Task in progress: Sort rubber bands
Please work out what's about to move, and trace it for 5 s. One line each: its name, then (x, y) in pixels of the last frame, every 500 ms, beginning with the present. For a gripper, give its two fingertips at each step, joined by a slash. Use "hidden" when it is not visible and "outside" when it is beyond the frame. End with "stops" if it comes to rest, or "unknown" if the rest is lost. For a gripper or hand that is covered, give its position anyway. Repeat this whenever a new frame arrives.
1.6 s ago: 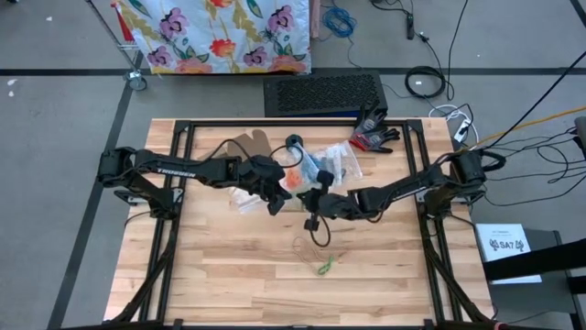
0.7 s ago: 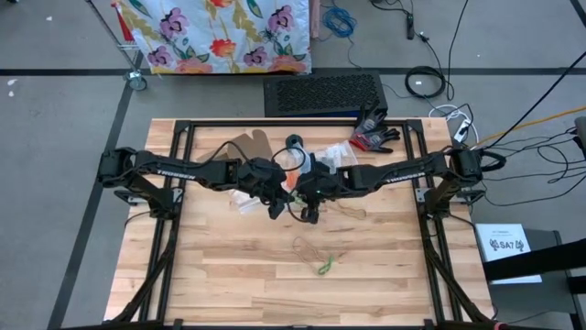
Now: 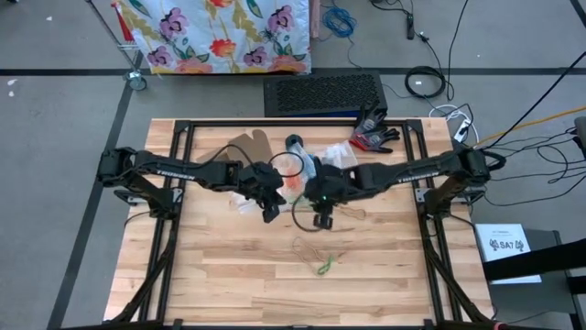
green rubber band: (325, 266) (325, 266) (325, 266) hidden hidden hidden (296, 208) stops
robot's left gripper: (285, 201)/(285, 201) (284, 211)/(285, 211) (284, 212)/(284, 213) (285, 213)/(285, 213) (288, 209)/(288, 209) stops
robot's right gripper: (310, 203)/(311, 196) (331, 242)/(331, 235) (332, 262)/(330, 255) (345, 240)/(345, 240) (314, 203)/(314, 203) (299, 202)/(299, 202) (299, 198)/(299, 198) (297, 204)/(297, 197) (302, 205)/(302, 195) (301, 215)/(301, 205) (295, 212)/(295, 212)

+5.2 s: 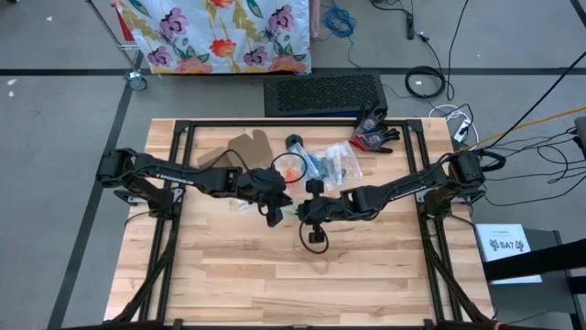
green rubber band: (298, 211) (297, 213) (297, 215) (295, 214) (292, 211) stops
robot's left gripper: (291, 201)/(292, 203) (288, 189)/(289, 195) (278, 194)/(279, 201) stops
robot's right gripper: (295, 213)/(295, 213) (305, 202)/(305, 202) (300, 204)/(300, 204) (297, 206)/(297, 206) (293, 203)/(294, 201) (279, 200)/(279, 193) (276, 206)/(276, 199) (277, 202)/(277, 198) (278, 200)/(278, 194) stops

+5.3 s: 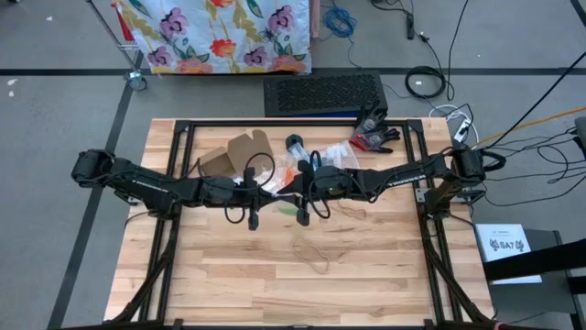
green rubber band: (288, 211) (286, 210) (274, 207) (271, 199) (273, 201) (275, 202) (284, 200) (301, 191) (311, 187) (311, 194) (307, 203)
small clear bag with green bands: (287, 204) (286, 203) (279, 201) (280, 196) (282, 197) (283, 198) (288, 193) (302, 182) (312, 177) (312, 184) (307, 194)
clear zip bag with white label: (259, 188) (259, 188) (259, 188) (259, 188) (259, 188) (259, 188) (259, 188) (259, 188) (259, 188) (259, 191) (268, 201)
open brown cardboard box: (236, 157) (236, 157) (236, 157) (236, 157) (236, 157) (236, 157) (236, 157) (236, 157) (236, 157) (238, 159) (247, 171)
robot's left gripper: (280, 198)/(280, 198) (280, 198)/(280, 198) (280, 199)/(280, 199) (278, 193)/(278, 193) (276, 192)/(276, 192) (274, 197)/(274, 197) (274, 196)/(274, 197) (272, 188)/(274, 195) (255, 187)/(259, 193) (242, 186)/(246, 191) (254, 200)/(254, 200)
robot's right gripper: (277, 196)/(277, 193) (277, 195)/(278, 194) (282, 199)/(282, 198) (293, 211)/(293, 210) (297, 217)/(297, 216) (287, 206)/(289, 197) (287, 198)/(287, 197) (304, 171)/(304, 171) (317, 159)/(320, 155) (319, 155)/(325, 147) (313, 169)/(318, 160)

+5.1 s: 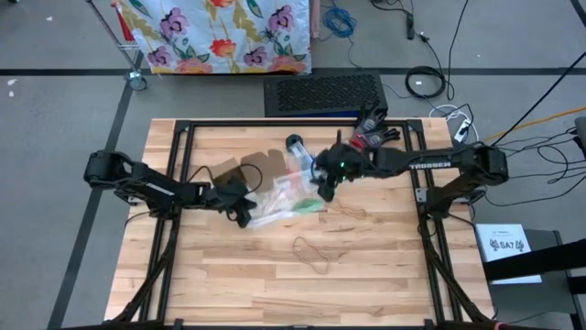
green rubber band: (307, 204) (307, 212) (309, 213) (309, 213) (309, 213) (309, 213) (312, 215) (317, 219) hidden hidden (317, 219)
small clear bag with green bands: (306, 196) (304, 206) (306, 207) (306, 207) (306, 207) (306, 207) (308, 210) (312, 215) stops
robot's left gripper: (256, 205)/(256, 205) (260, 215)/(260, 215) (259, 215)/(259, 215) (259, 214)/(259, 215) (259, 214)/(259, 215) (259, 214)/(259, 215) (259, 214)/(259, 215) (260, 214)/(260, 215) (262, 211)/(263, 212) (260, 226)/(260, 226) (262, 213)/(262, 213)
robot's right gripper: (310, 178)/(314, 168) (282, 188)/(285, 178) (272, 167)/(275, 160) (276, 182)/(278, 175) (281, 194)/(283, 187) (280, 198)/(282, 190) (288, 198)/(290, 190) (305, 200)/(307, 191) (289, 214)/(292, 205) (277, 211)/(278, 202) (280, 204)/(280, 196)

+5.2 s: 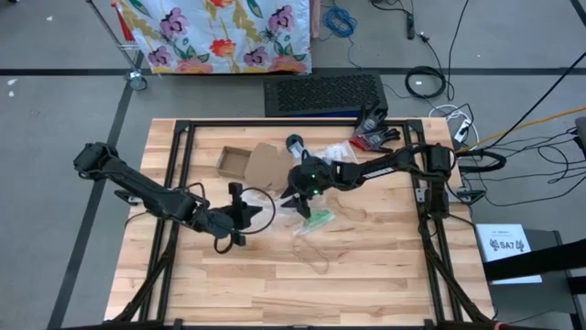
clear zip bag with white label: (268, 213) (261, 222) (257, 222) (260, 222) (264, 221) (270, 217) (273, 214) stops
robot's left gripper: (262, 210)/(262, 210) (257, 218)/(257, 218) (250, 228)/(250, 228) (253, 230)/(253, 230) (255, 215)/(258, 220) (265, 203)/(267, 210) (270, 203)/(271, 210) (270, 198)/(272, 206) stops
robot's right gripper: (281, 206)/(281, 199) (283, 210)/(282, 203) (279, 210)/(280, 203) (274, 214)/(274, 210) (279, 209)/(279, 209) (282, 205)/(282, 205) (277, 202)/(277, 202) (274, 202)/(274, 202) (272, 202)/(272, 202) (273, 202)/(273, 202) (282, 199)/(282, 199)

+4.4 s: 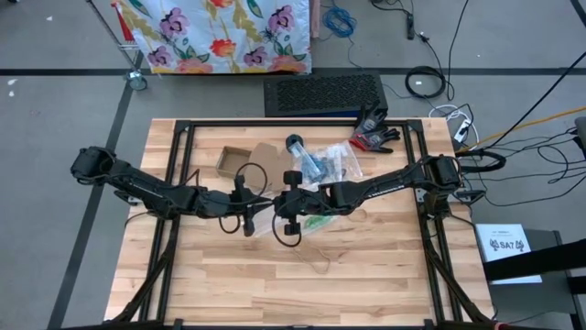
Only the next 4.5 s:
robot's left gripper: (271, 202)/(272, 205) (271, 202)/(272, 205) (271, 202)/(271, 205) (271, 202)/(272, 205) (270, 200)/(271, 203) (268, 191)/(270, 201) (268, 186)/(270, 195) (272, 191)/(275, 199) (269, 196)/(272, 203) (272, 201)/(272, 202)
robot's right gripper: (272, 202)/(272, 202) (279, 200)/(279, 200) (296, 199)/(296, 198) (303, 198)/(303, 198) (302, 197)/(302, 197) (300, 195)/(300, 195) (292, 196)/(292, 195) (289, 190)/(289, 190) (286, 188)/(286, 188) (283, 200)/(283, 200)

